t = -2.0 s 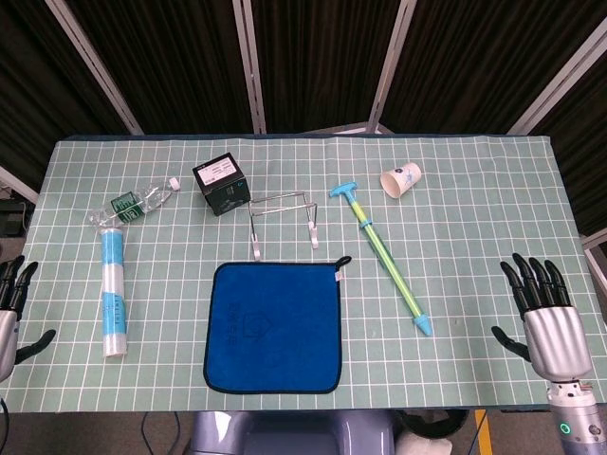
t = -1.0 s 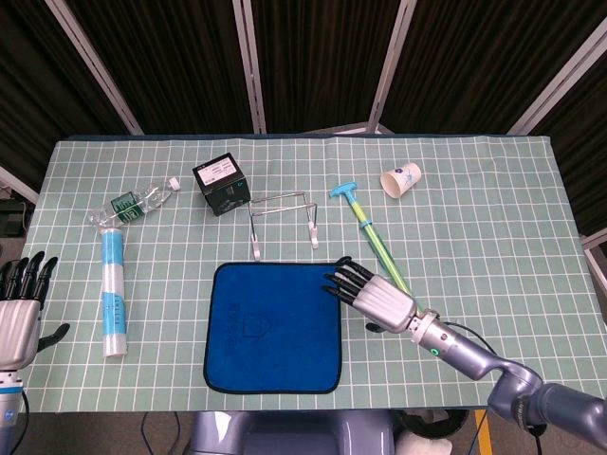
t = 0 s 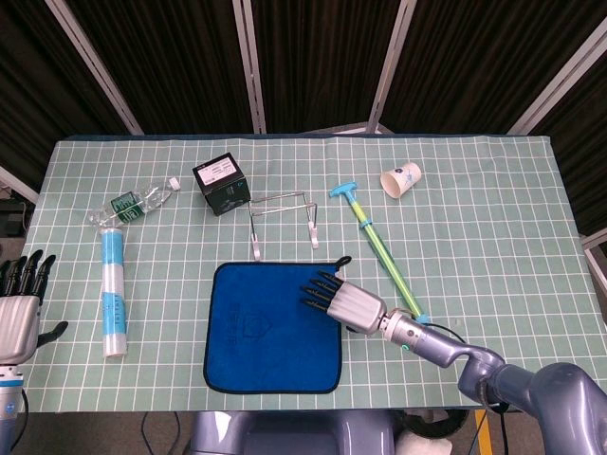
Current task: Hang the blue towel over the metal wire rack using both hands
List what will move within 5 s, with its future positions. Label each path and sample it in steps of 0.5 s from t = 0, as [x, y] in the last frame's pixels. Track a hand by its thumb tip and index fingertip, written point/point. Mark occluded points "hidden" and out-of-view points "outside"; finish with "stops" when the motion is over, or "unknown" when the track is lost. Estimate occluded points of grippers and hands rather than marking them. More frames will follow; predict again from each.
left robot hand: [65, 322]/[54, 255] [66, 322]/[54, 255] [68, 322]/[57, 255] [89, 322]/[86, 260] [161, 320]/[178, 283] [202, 324]/[224, 296] [212, 327]/[233, 300] [215, 327]/[235, 301] [218, 325]/[237, 303] [210, 325]/[229, 303] [219, 324]/[238, 304]
right robot hand: [345, 327]/[301, 300] [337, 327]/[295, 302] [329, 326]/[295, 304] [321, 326]/[306, 314] [321, 326]/[306, 314] [321, 325]/[306, 312] [325, 323]/[309, 310] [327, 322]/[312, 309] stops

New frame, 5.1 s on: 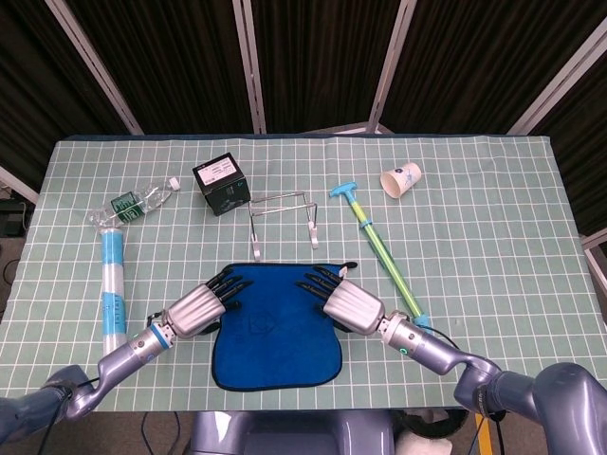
blue towel: [278, 326] [280, 326] [284, 322] [288, 297] [280, 253] [276, 228] [270, 211] [272, 215] [277, 216] stops
left robot hand: [221, 324]/[240, 304] [227, 321]/[242, 306] [230, 315]/[242, 303] [234, 285]/[243, 273] [227, 239]/[235, 226] [217, 216]/[224, 203] [207, 204]/[213, 191] [204, 210]/[210, 198] [210, 212]/[216, 200] [215, 214]/[222, 203] [218, 220]/[223, 203]
right robot hand: [331, 321]/[316, 307] [333, 321]/[317, 307] [335, 314]/[320, 301] [334, 283]/[321, 268] [331, 231]/[319, 215] [330, 199]/[319, 182] [325, 181]/[316, 165] [333, 186]/[324, 170] [337, 186]/[329, 172] [341, 188]/[334, 174] [341, 193]/[334, 171]

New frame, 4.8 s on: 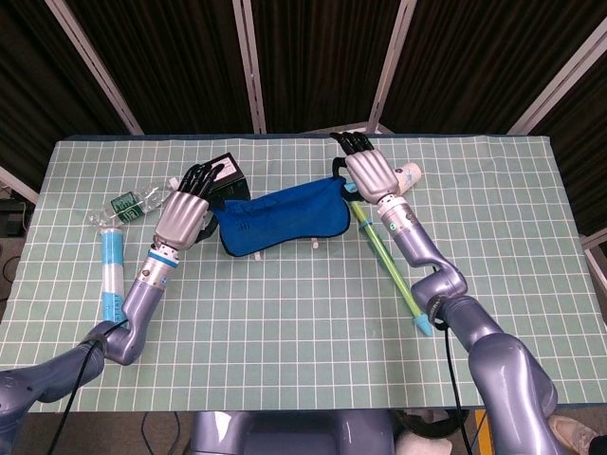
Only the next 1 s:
left robot hand: [217, 216]/[224, 205] [219, 227]/[222, 201] [206, 230]/[211, 185]
right robot hand: [342, 190]/[336, 175] [338, 199]/[330, 165] [340, 203]/[330, 159]

